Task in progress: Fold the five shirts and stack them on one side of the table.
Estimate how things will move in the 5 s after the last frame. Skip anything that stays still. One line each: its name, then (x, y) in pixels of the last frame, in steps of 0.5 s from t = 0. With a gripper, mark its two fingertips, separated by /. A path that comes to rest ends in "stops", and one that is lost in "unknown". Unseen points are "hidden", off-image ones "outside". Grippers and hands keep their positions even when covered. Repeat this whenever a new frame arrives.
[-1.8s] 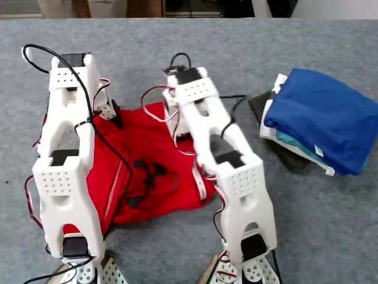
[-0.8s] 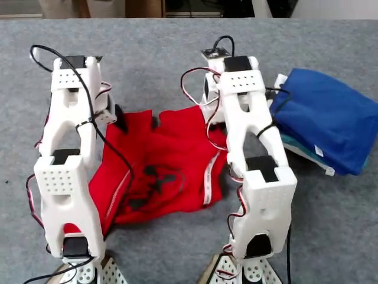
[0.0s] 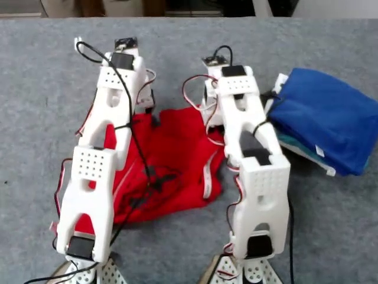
red T-shirt: (151, 168) (151, 168) (151, 168) (151, 168) (151, 168) (150, 168) (144, 168) (137, 166) stops
left gripper: (132, 120)/(152, 114) (132, 117)/(160, 110) (135, 120)/(159, 114) (137, 122)/(158, 118) (135, 122)/(154, 119) (133, 122)/(138, 121) (101, 118)/(106, 117) (65, 116)/(73, 113) (59, 117)/(77, 111) (59, 117)/(85, 111) (60, 119)/(85, 112)
right gripper: (217, 131)/(223, 128) (217, 131)/(223, 128) (217, 131)/(223, 128) (217, 131)/(223, 128) (217, 131)/(223, 128) (217, 131)/(223, 128) (217, 131)/(223, 128) (216, 126)/(224, 124) (212, 115)/(227, 112) (206, 106)/(227, 102) (206, 107)/(223, 104)

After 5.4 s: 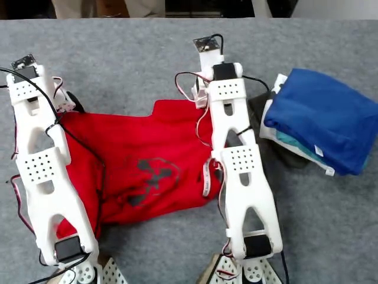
red T-shirt: (134, 164) (136, 162) (137, 160) (139, 158) (140, 156) (140, 156) (140, 156) (140, 156) (140, 156) (142, 151) (151, 123)
left gripper: (61, 120)/(85, 112) (61, 118)/(83, 109) (60, 116)/(80, 105) (60, 114)/(76, 102) (58, 114)/(71, 104) (59, 116)/(70, 109) (64, 111)/(71, 106) (67, 109)/(77, 102) (68, 112)/(75, 108) (64, 110)/(69, 107) (44, 82)/(48, 79)
right gripper: (206, 108)/(220, 105) (208, 100)/(220, 98) (211, 93)/(219, 90) (214, 86)/(219, 84) (218, 83)/(223, 82) (218, 83)/(223, 82) (218, 83)/(223, 82) (218, 83)/(223, 82) (218, 83)/(223, 82) (220, 76)/(226, 75) (228, 39)/(238, 37)

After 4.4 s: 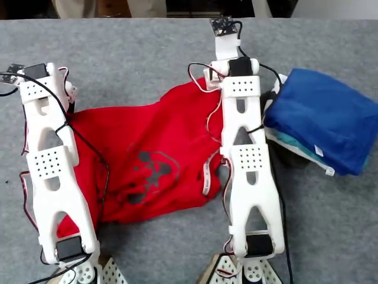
red T-shirt: (140, 156) (149, 129) (159, 101) (178, 128) (194, 164) (169, 163) (138, 135) (143, 126) (145, 128) (151, 153) (152, 164)
left gripper: (68, 115)/(73, 113) (48, 87)/(52, 85) (27, 59)/(31, 57) (12, 108)/(15, 108) (0, 165)/(2, 167) (3, 140)/(6, 141) (17, 88)/(22, 86) (36, 78)/(41, 76) (46, 85)/(51, 83) (54, 120)/(59, 118) (58, 140)/(63, 137)
right gripper: (218, 83)/(223, 82) (226, 46)/(236, 45) (235, 9)/(249, 7) (286, 35)/(302, 32) (331, 79)/(348, 75) (271, 73)/(283, 70) (191, 13)/(199, 11) (184, 8)/(191, 6) (194, 19)/(200, 16) (204, 68)/(210, 65) (205, 114)/(210, 111)

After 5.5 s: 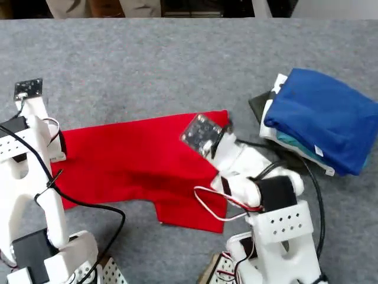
red T-shirt: (149, 166) (148, 168) (148, 169) (148, 169) (148, 170) (148, 170) (147, 168) (145, 162) (143, 159) stops
left gripper: (58, 159)/(63, 157) (59, 177)/(64, 175) (60, 183)/(65, 180) (60, 186)/(68, 184) (54, 183)/(73, 181) (39, 157)/(57, 150) (60, 152)/(72, 148) (62, 135)/(70, 132) (57, 129)/(66, 126) (45, 129)/(57, 124) (32, 161)/(42, 158)
right gripper: (220, 168)/(224, 164) (220, 190)/(223, 186) (220, 202)/(223, 198) (221, 211)/(223, 204) (220, 210)/(225, 189) (218, 183)/(228, 153) (208, 137)/(223, 120) (216, 126)/(225, 118) (214, 129)/(223, 117) (185, 178)/(195, 156) (169, 199)/(176, 175)

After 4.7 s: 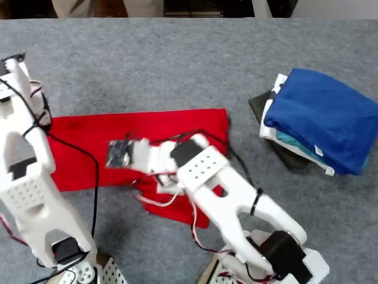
left gripper: (38, 135)/(49, 130) (28, 179)/(37, 176) (28, 180)/(37, 178) (27, 181)/(35, 179) (27, 182)/(34, 179) (27, 182)/(34, 179) (27, 182)/(34, 179) (27, 182)/(34, 179) (27, 182)/(34, 179) (27, 181)/(35, 179) (30, 180)/(38, 177)
right gripper: (171, 194)/(178, 170) (167, 202)/(175, 179) (158, 208)/(164, 188) (161, 209)/(166, 190) (164, 209)/(168, 192) (162, 209)/(165, 194) (159, 209)/(162, 197) (158, 207)/(161, 197) (160, 204)/(164, 189) (162, 200)/(167, 183) (163, 204)/(168, 187)

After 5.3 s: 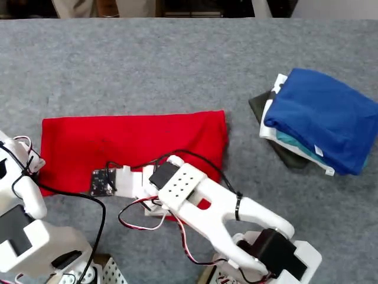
left gripper: (30, 180)/(38, 177) (30, 180)/(38, 177) (30, 180)/(38, 177) (30, 179)/(37, 177) (29, 178)/(36, 176) (26, 177)/(34, 174) (23, 175)/(30, 173) (23, 175)/(30, 173) (24, 175)/(31, 172) (26, 174)/(33, 172) (18, 167)/(25, 164)
right gripper: (162, 212)/(166, 195) (161, 212)/(163, 200) (158, 213)/(160, 206) (158, 216)/(160, 210) (159, 214)/(162, 204) (161, 207)/(165, 194) (162, 198)/(166, 184) (162, 198)/(166, 184) (177, 176)/(183, 163) (196, 150)/(205, 136) (206, 157)/(216, 146)

